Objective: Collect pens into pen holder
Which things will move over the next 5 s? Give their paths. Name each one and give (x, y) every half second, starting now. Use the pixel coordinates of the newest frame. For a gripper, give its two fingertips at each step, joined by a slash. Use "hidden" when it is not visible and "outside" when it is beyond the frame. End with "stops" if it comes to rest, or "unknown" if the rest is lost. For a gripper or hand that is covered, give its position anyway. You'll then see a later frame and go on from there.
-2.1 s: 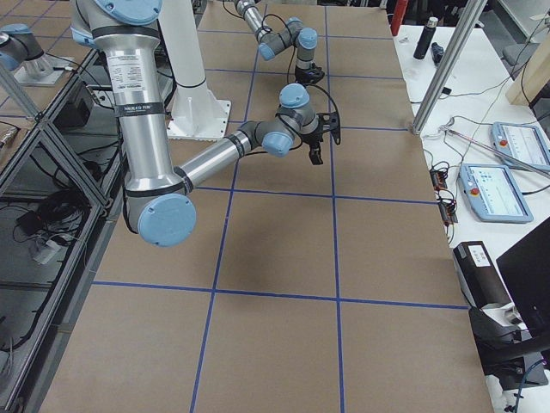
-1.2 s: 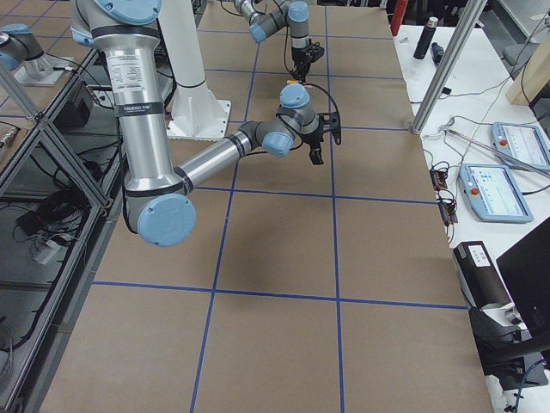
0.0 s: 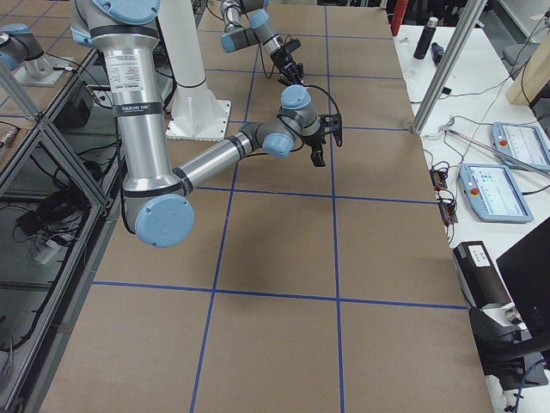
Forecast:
robot's left gripper: (302, 90)/(300, 92) (302, 93)/(299, 95) (301, 95)/(298, 97) (300, 95)/(298, 98) (304, 89)/(291, 99) (308, 74)/(295, 86) (319, 52)/(309, 64) (324, 33)/(318, 44) (324, 14)/(323, 22) outside/(323, 7) outside
robot's right gripper: (323, 145)/(323, 165) (323, 146)/(323, 166) (323, 146)/(323, 166) (323, 145)/(323, 166) (323, 144)/(323, 165) (329, 154)/(327, 175) (337, 179)/(335, 201) (335, 221)/(336, 246) (320, 252)/(327, 280) (314, 263)/(322, 292) (313, 265)/(321, 295)

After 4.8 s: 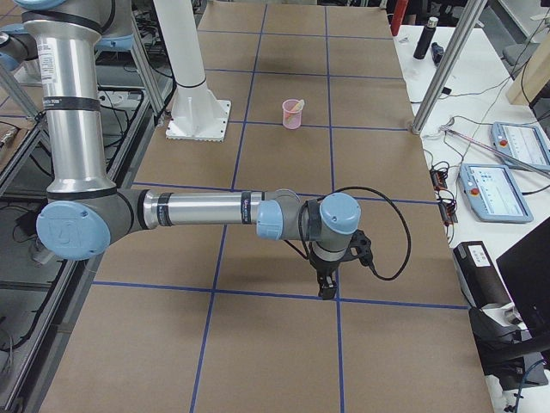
robot's left gripper: outside/(319, 1) outside outside outside stops
robot's right gripper: (314, 264)/(322, 293) (309, 269)/(317, 299) (307, 271)/(314, 301) (307, 270)/(314, 300) (307, 270)/(314, 300) (302, 272)/(309, 302) stops

